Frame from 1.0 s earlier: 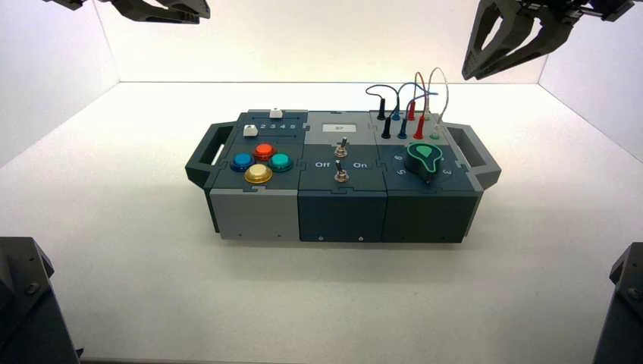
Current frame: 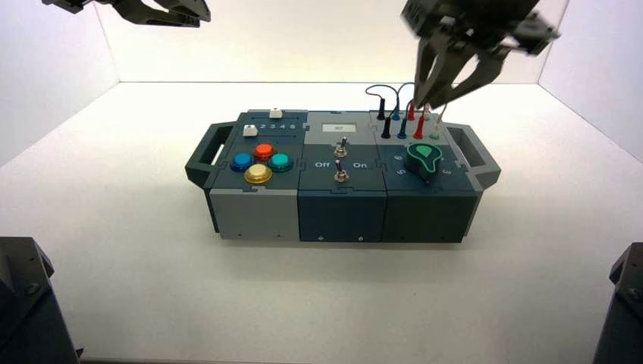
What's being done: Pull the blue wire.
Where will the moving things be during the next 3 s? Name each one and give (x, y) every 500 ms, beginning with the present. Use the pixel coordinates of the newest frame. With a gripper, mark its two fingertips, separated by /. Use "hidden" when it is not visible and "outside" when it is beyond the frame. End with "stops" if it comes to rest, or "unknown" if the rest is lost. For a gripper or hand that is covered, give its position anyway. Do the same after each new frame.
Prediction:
blue wire with plug: (406, 117) (406, 117) (406, 117) (406, 117) (407, 112) (409, 101) (411, 95)
robot's left gripper: (180, 21)/(202, 11) (182, 6)/outside stops
robot's right gripper: (408, 101)/(447, 103) (384, 113)/(424, 114) (392, 115)/(431, 115) (390, 115)/(422, 114) (409, 116)/(410, 116) (414, 94)/(414, 94) (415, 84)/(415, 84)

